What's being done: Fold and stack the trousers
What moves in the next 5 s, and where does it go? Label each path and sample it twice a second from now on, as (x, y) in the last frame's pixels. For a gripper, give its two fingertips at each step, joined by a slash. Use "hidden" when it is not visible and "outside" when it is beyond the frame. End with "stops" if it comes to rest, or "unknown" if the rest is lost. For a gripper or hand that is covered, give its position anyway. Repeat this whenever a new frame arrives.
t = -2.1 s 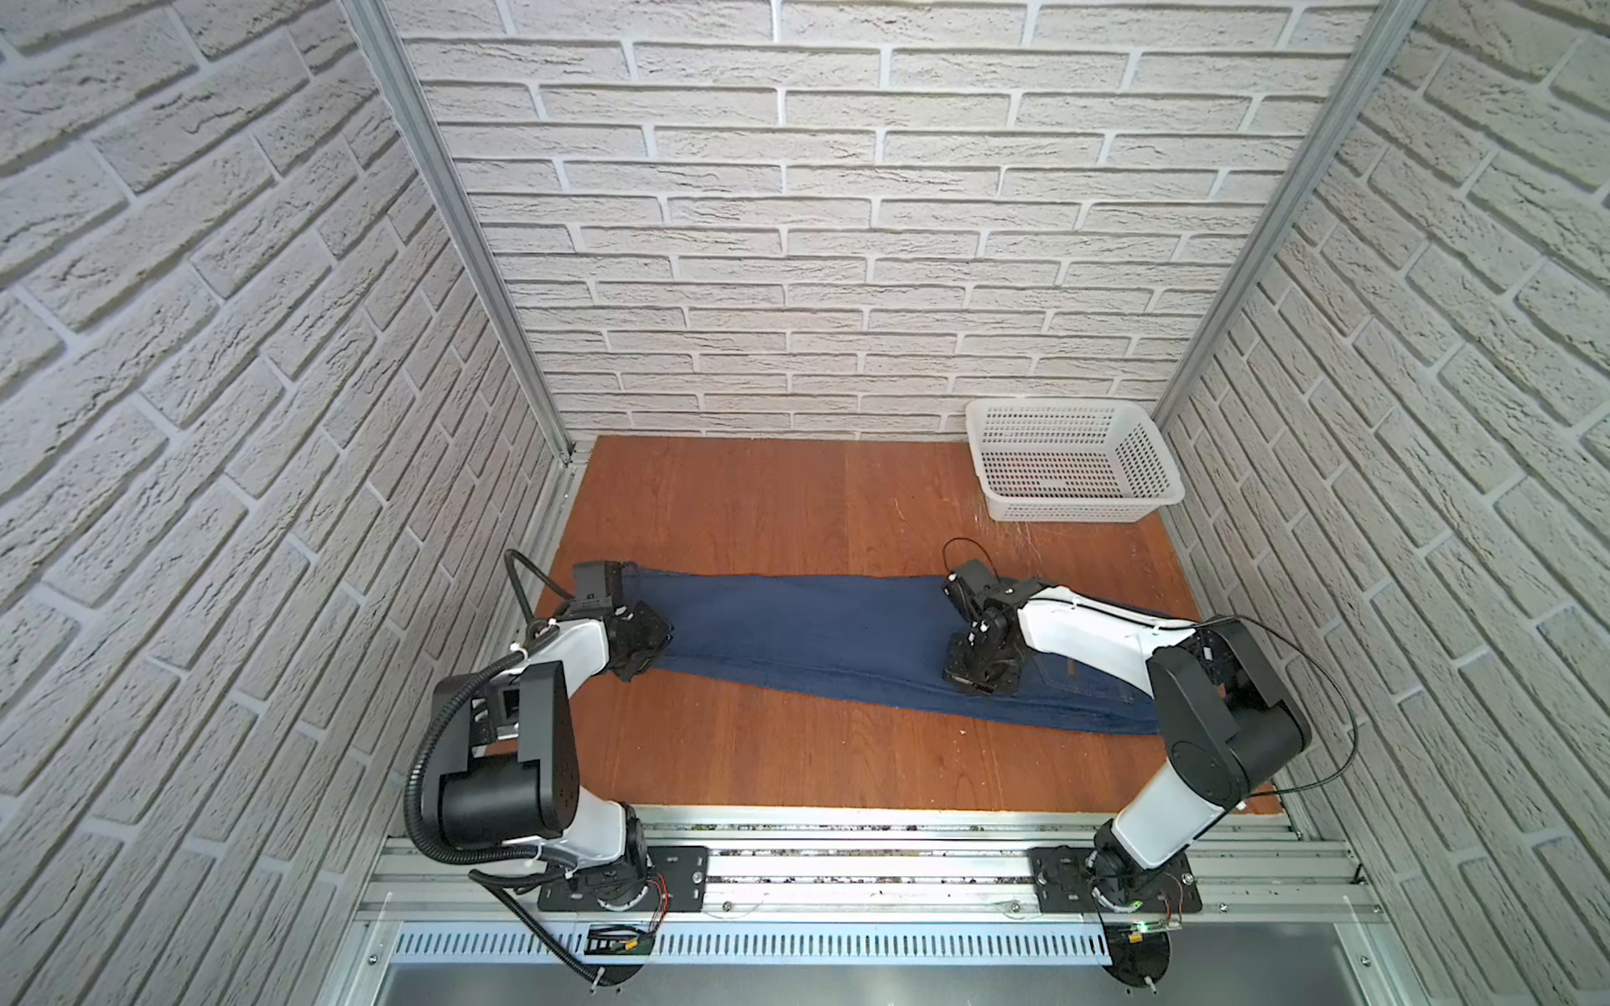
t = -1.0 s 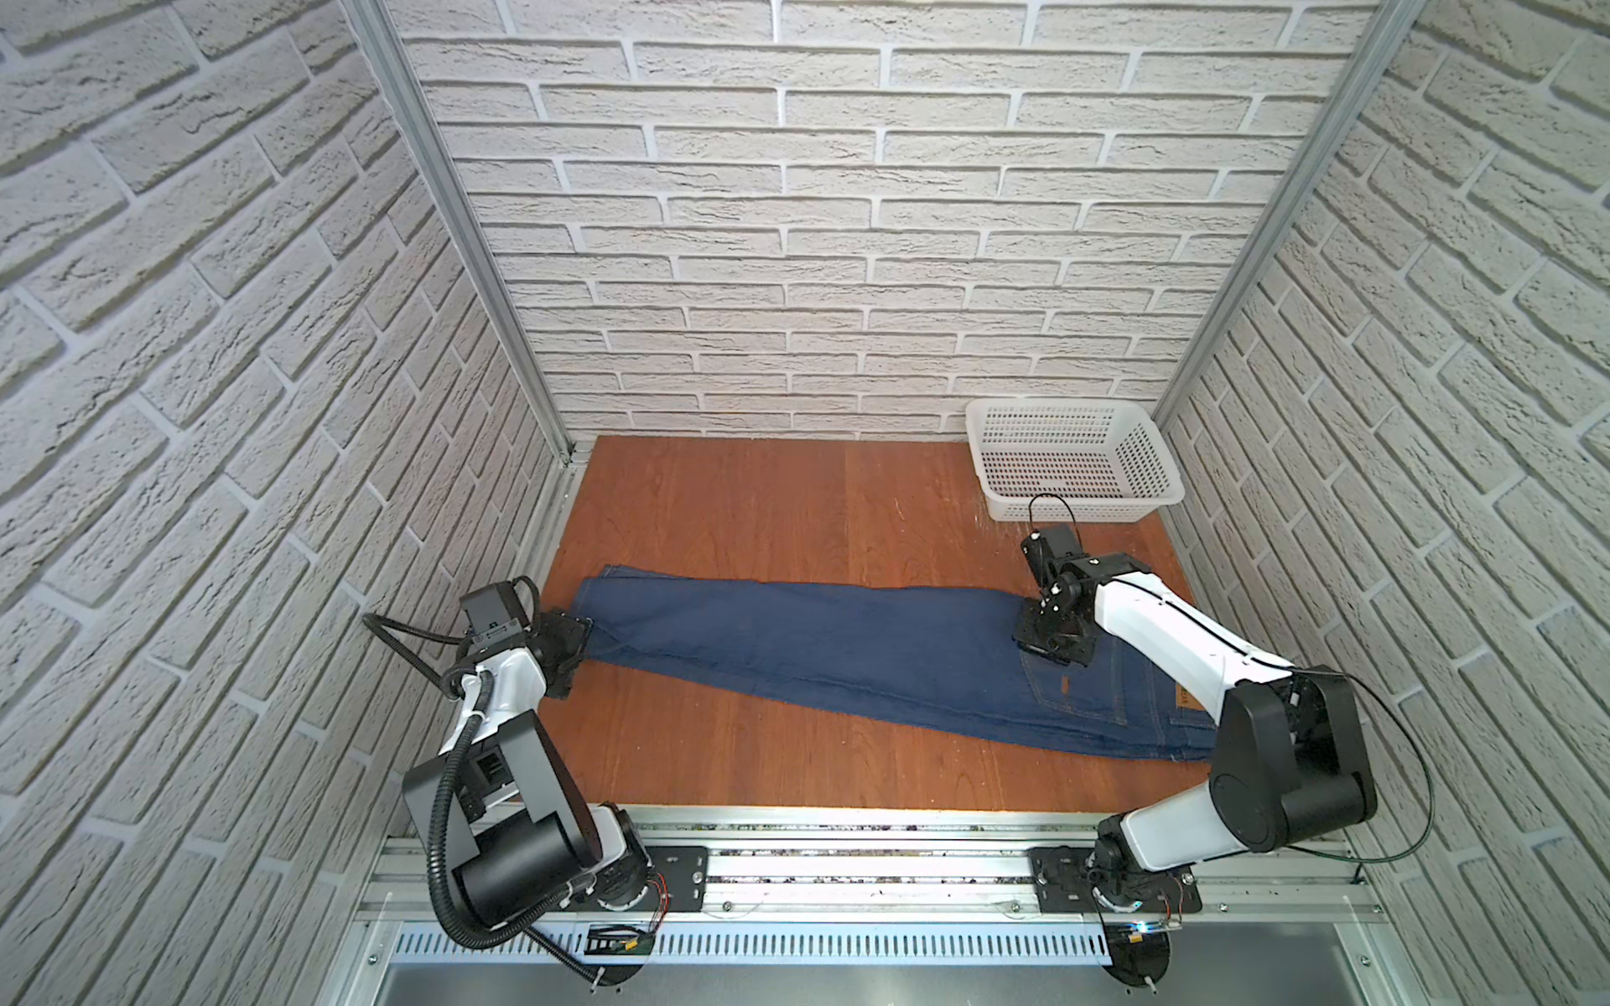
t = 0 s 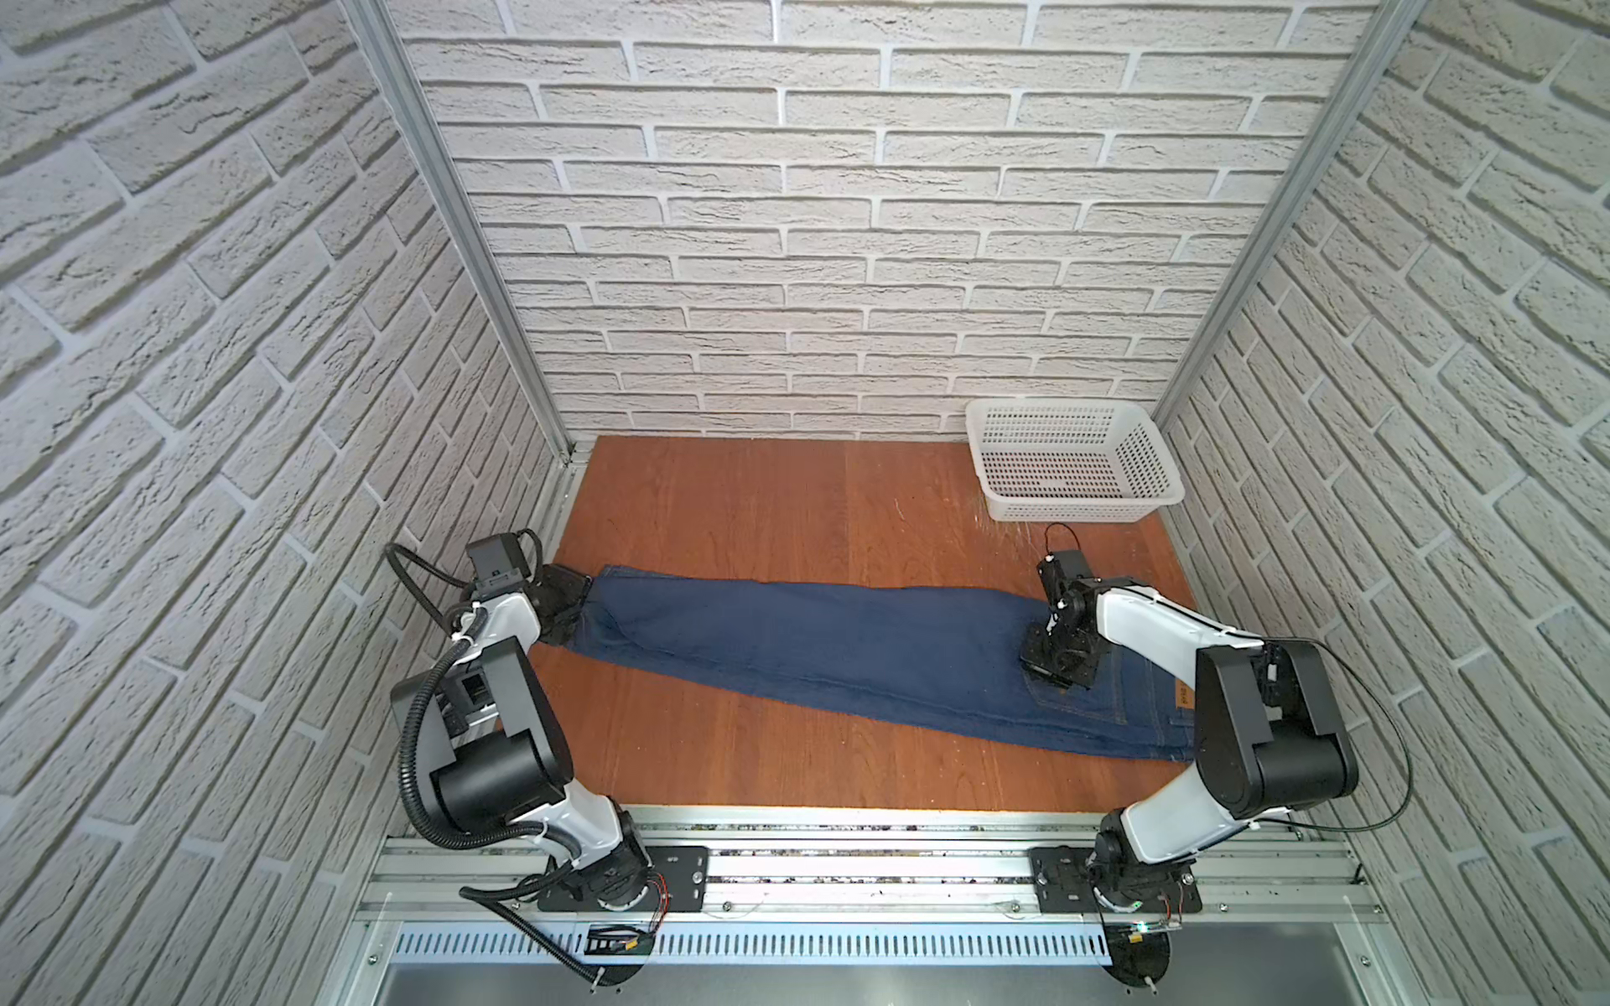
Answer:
robot's left gripper: (568, 614)/(579, 579) (575, 615)/(590, 584) (593, 583)/(594, 583) (819, 572)/(820, 572) (798, 620)/(831, 625) (784, 643)/(826, 638) (818, 613)/(858, 610) (817, 630)/(848, 631) (828, 641)/(832, 641) (709, 547)/(710, 547) (564, 531)/(566, 531)

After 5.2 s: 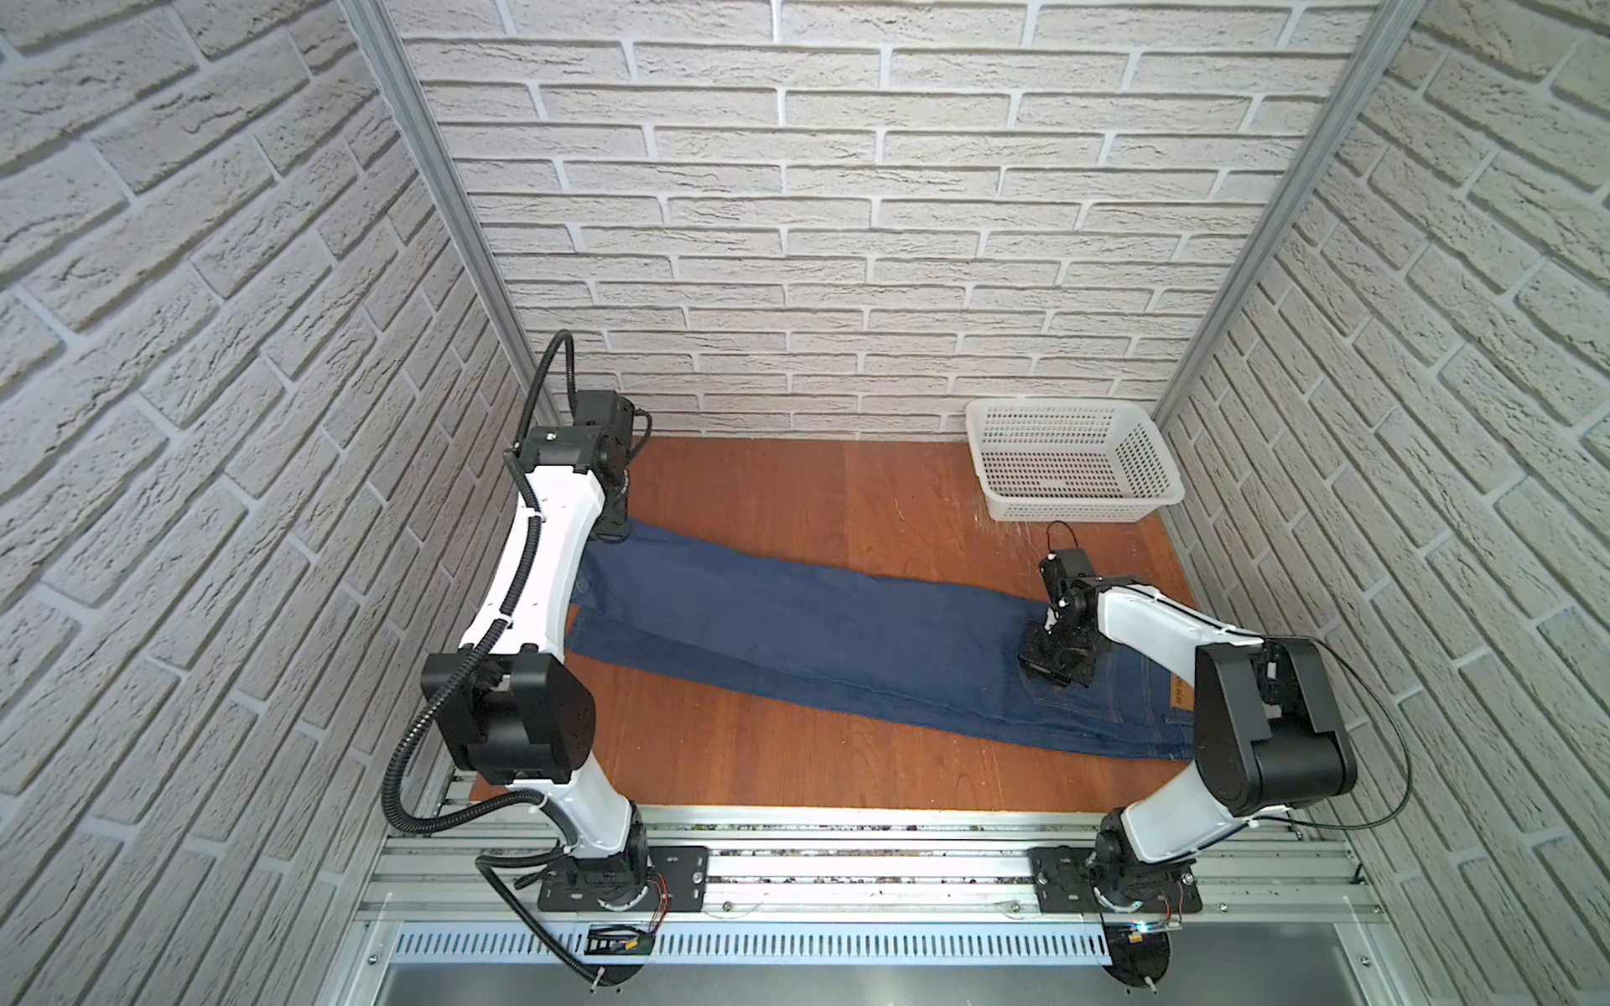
robot's left gripper: (571, 525)/(572, 525) (583, 563)/(585, 563) (582, 547)/(587, 548) (548, 553)/(593, 555) (562, 597)/(606, 582) (536, 593)/(574, 565) (552, 604)/(589, 580) (554, 616)/(589, 594) (571, 616)/(601, 598) (600, 617)/(605, 613) (594, 609)/(596, 608)
robot's right gripper: (1028, 677)/(1035, 680) (1028, 677)/(1034, 679) (1024, 676)/(1031, 679) (1024, 676)/(1030, 679) (1025, 671)/(1032, 674) (1029, 633)/(1036, 635) stops

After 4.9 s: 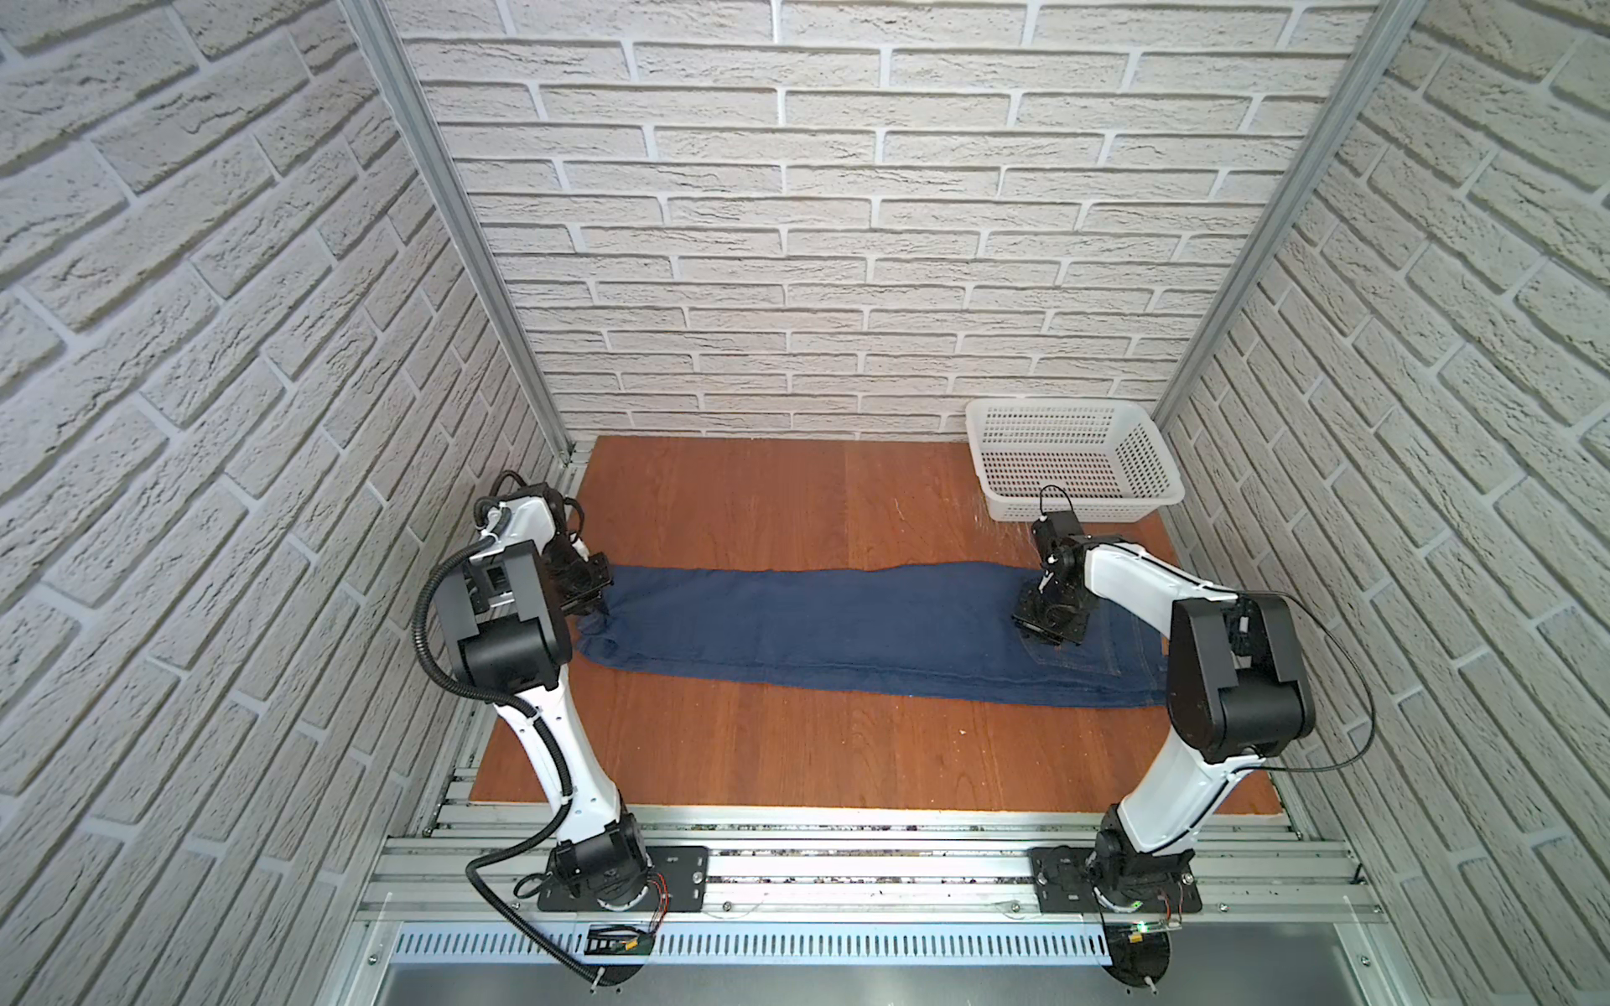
blue denim trousers: (893, 629) (859, 630) (823, 630) (828, 630) (860, 631) stops
robot's left gripper: (599, 613)/(602, 611) (547, 593)/(550, 592) (493, 575)/(496, 574) (577, 574)/(580, 573) (725, 587)/(728, 586) (785, 591)/(787, 590) (801, 597)/(803, 596) (811, 579)/(844, 560) (655, 591)/(694, 567) (648, 637)/(684, 611) (671, 640)/(694, 621)

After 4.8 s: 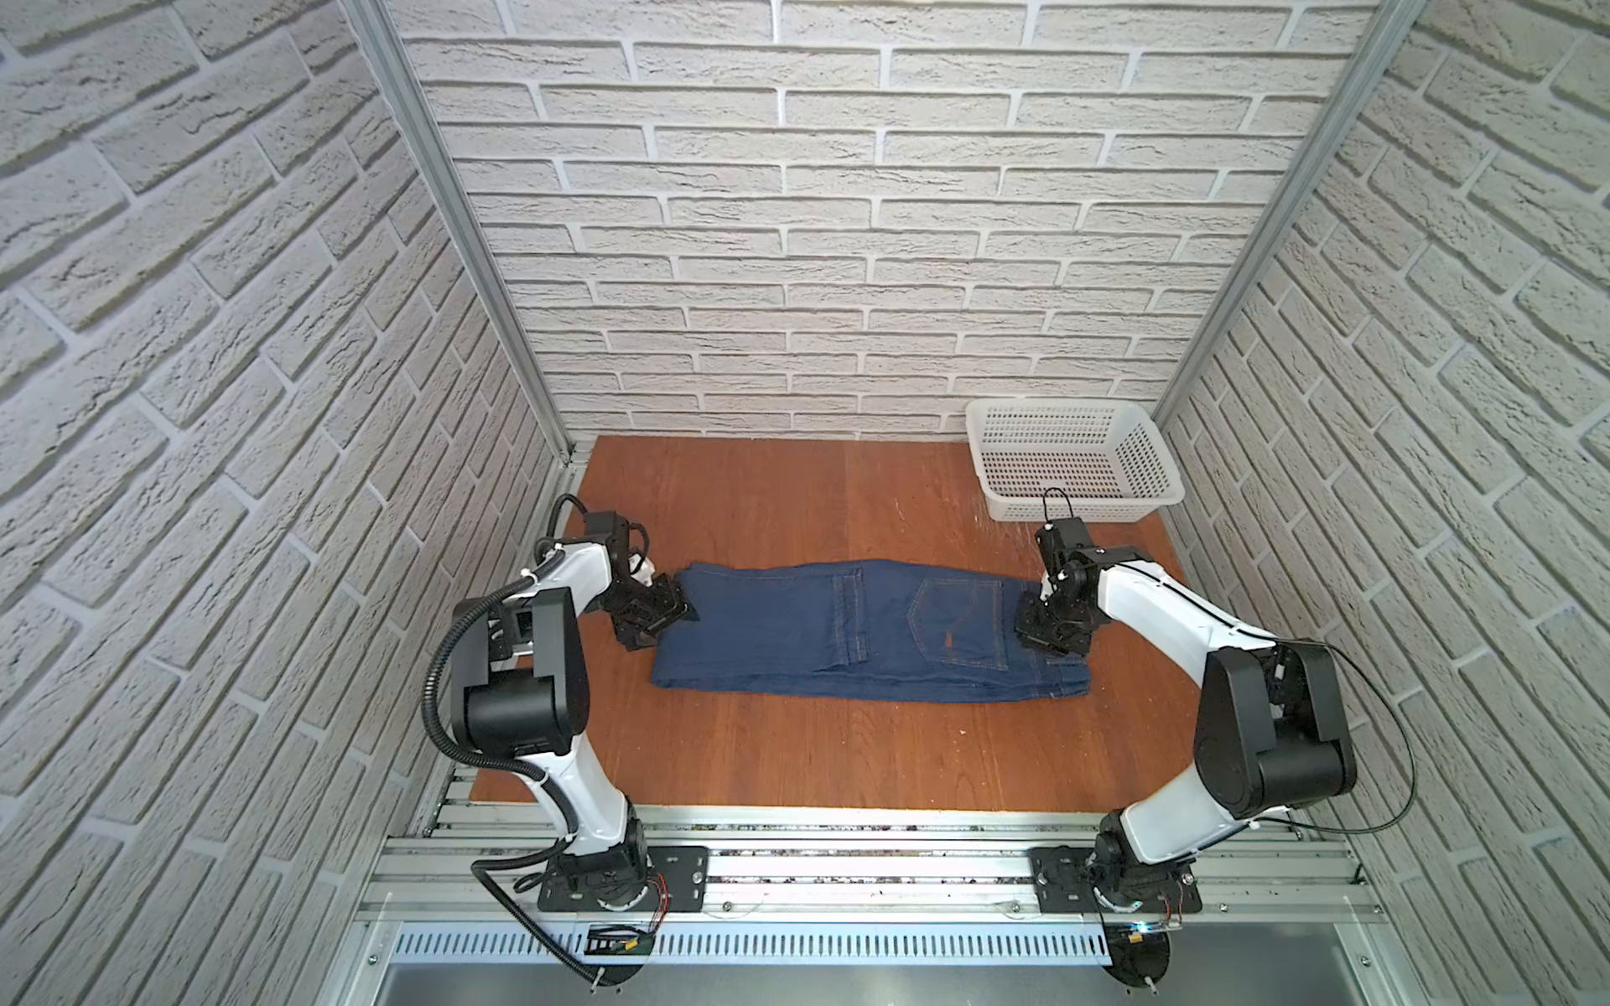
blue denim trousers: (870, 631) (873, 631) (819, 635) (766, 640) (756, 640) (773, 639) (787, 639) stops
robot's left gripper: (661, 639)/(692, 615) (681, 635)/(689, 628) (658, 625)/(659, 625) (565, 609)/(566, 609) (603, 588)/(604, 587) (673, 581)/(675, 580) (751, 581)/(752, 580) (808, 593)/(809, 593) (837, 614)/(838, 614) (856, 619)/(857, 619) (861, 614)/(862, 614)
robot's right gripper: (1023, 645)/(1032, 648) (1022, 646)/(1031, 650) (1020, 649)/(1028, 652) (1002, 636)/(1011, 640) (948, 632)/(960, 637) (928, 651)/(936, 655) (918, 654)/(922, 656) (901, 661)/(905, 663) stops

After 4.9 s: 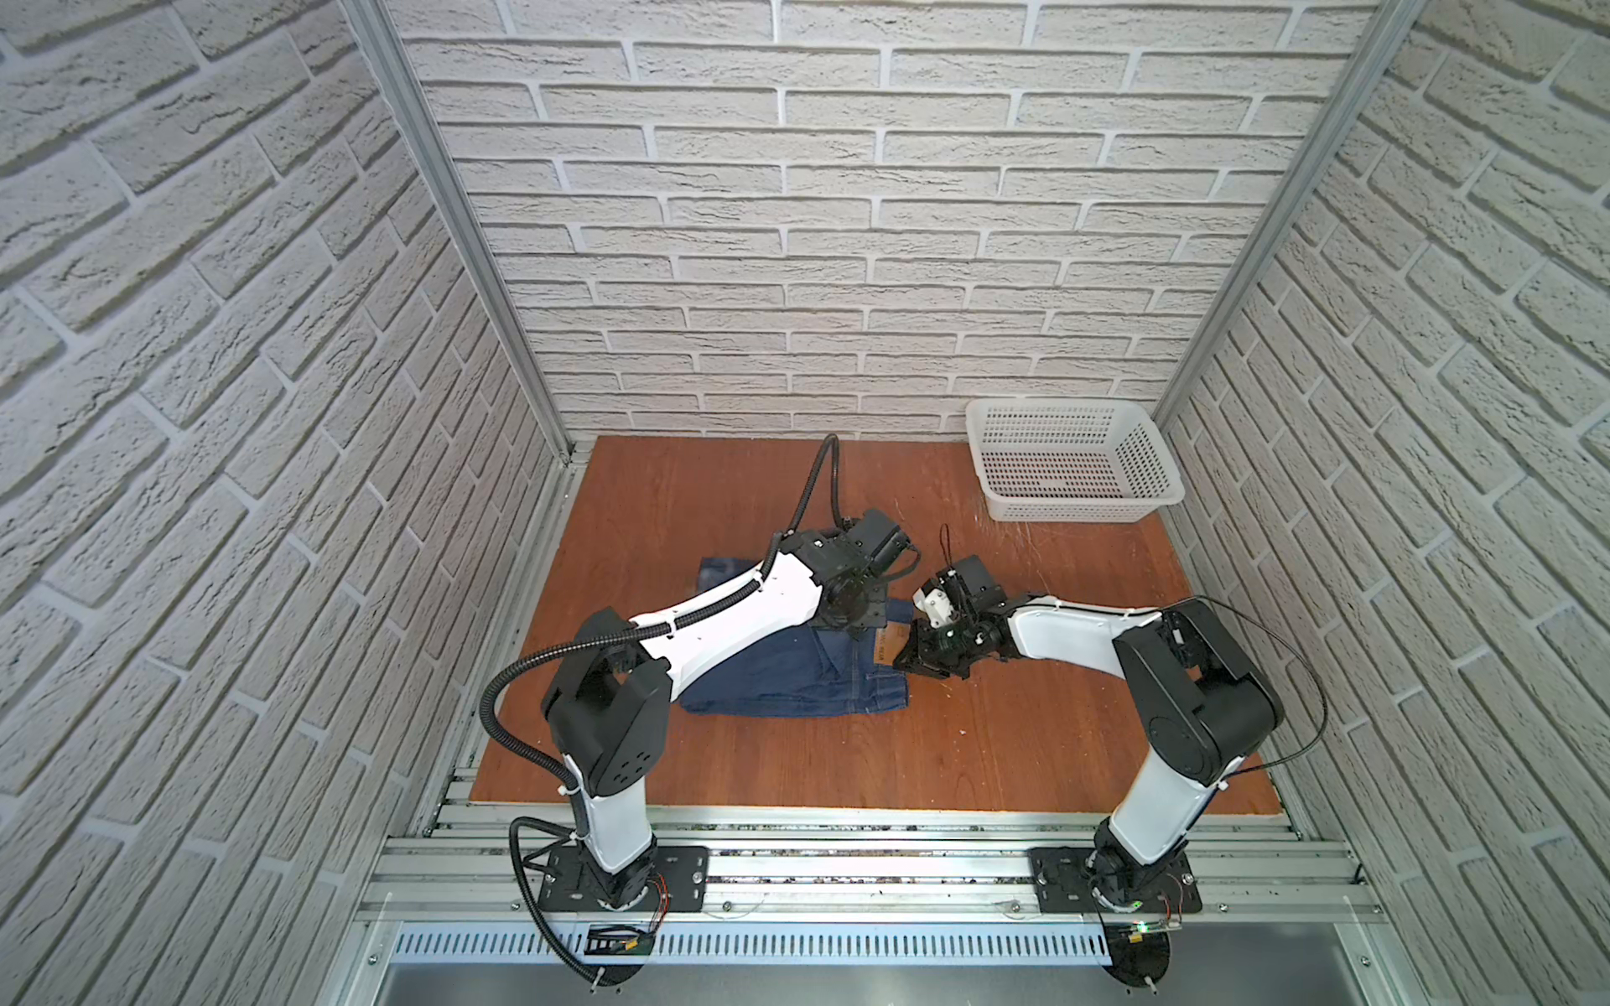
robot's left gripper: (860, 613)/(860, 613) (877, 636)/(878, 636) (886, 637)/(887, 637) (874, 628)/(907, 621) (788, 604)/(822, 591) (724, 649)/(755, 630) (724, 645)/(756, 628) (726, 617)/(761, 601) (732, 603)/(765, 586) (729, 609)/(785, 591) (771, 657)/(831, 648)
robot's right gripper: (894, 667)/(898, 669) (894, 670)/(899, 672) (896, 670)/(900, 671) (909, 659)/(919, 662) (903, 613)/(912, 615) (888, 644)/(895, 646) (903, 655)/(912, 657) (875, 592)/(882, 594) (886, 603)/(892, 606) (895, 585)/(904, 587) (925, 604)/(935, 603)

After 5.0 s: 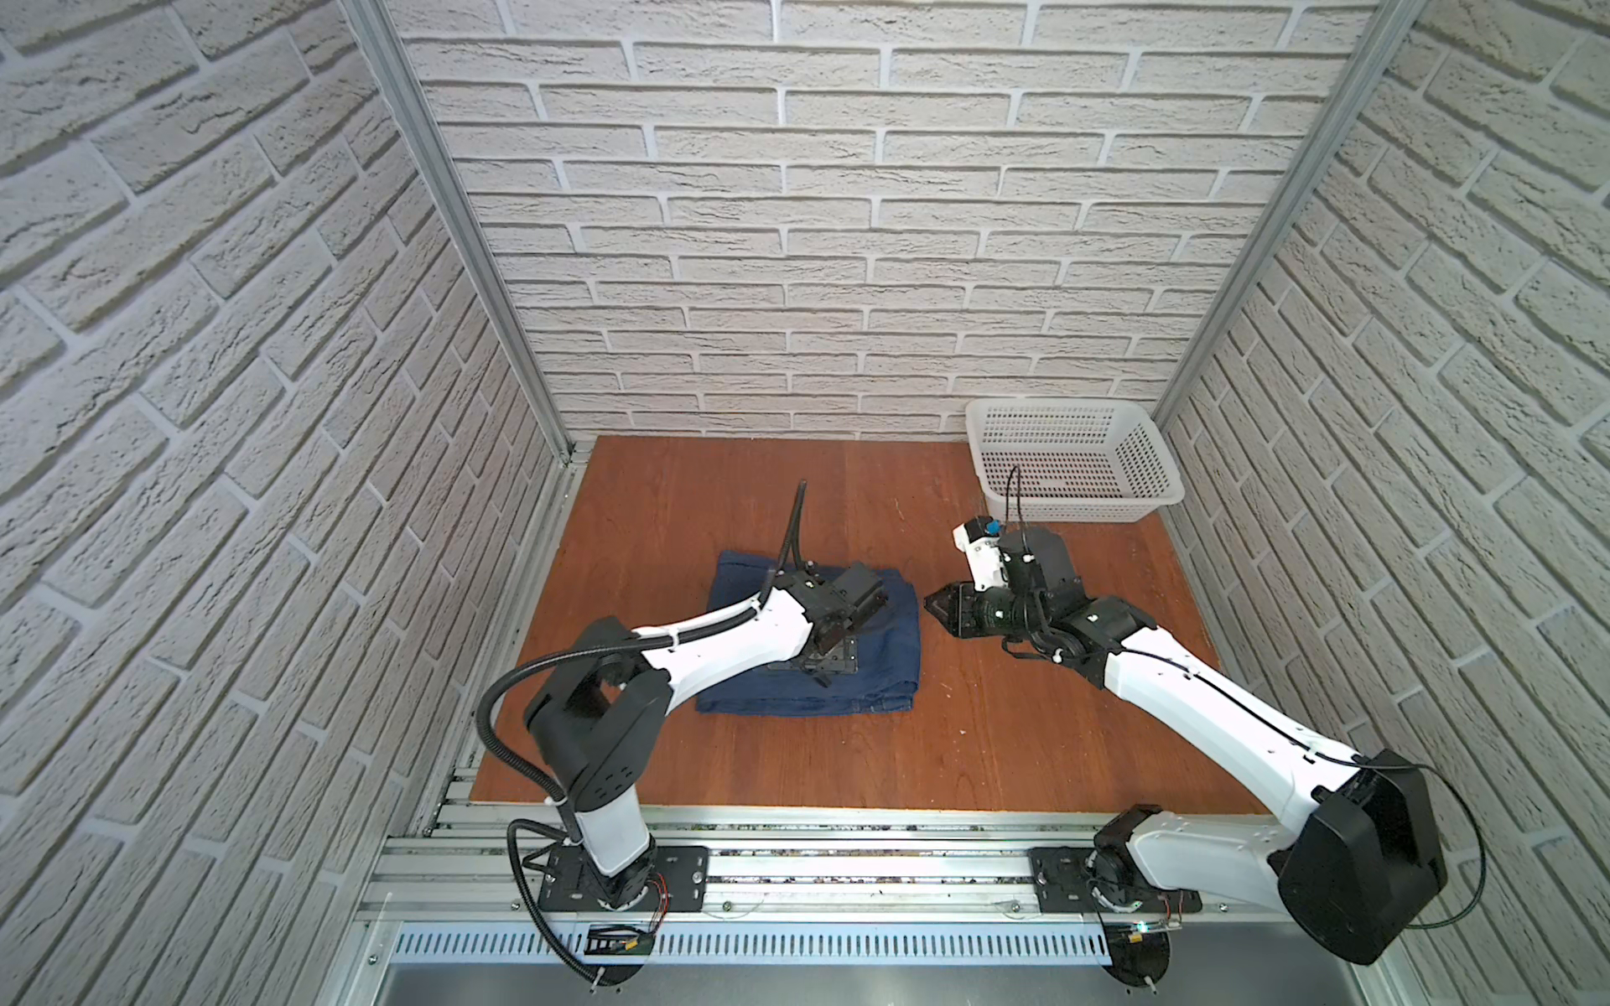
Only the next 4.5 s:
blue denim trousers: (810, 636) (808, 624) (739, 551) (694, 500) (669, 500) stops
robot's left gripper: (772, 657)/(831, 648) (776, 660)/(829, 652) (708, 577)/(759, 572) (668, 529)/(717, 525) (634, 521)/(686, 513) (571, 527)/(637, 497) (520, 659)/(574, 607) (534, 659)/(589, 618) (578, 598)/(636, 578) (586, 596)/(644, 579)
robot's right gripper: (925, 604)/(935, 603) (931, 610)/(941, 609) (927, 609)/(938, 608) (918, 610)/(929, 609) (918, 599)/(929, 599) (988, 574)/(1005, 573) (1060, 581)/(1086, 584) (1045, 589)/(1067, 590) (1016, 584)/(1074, 584) (1014, 583)/(1072, 582)

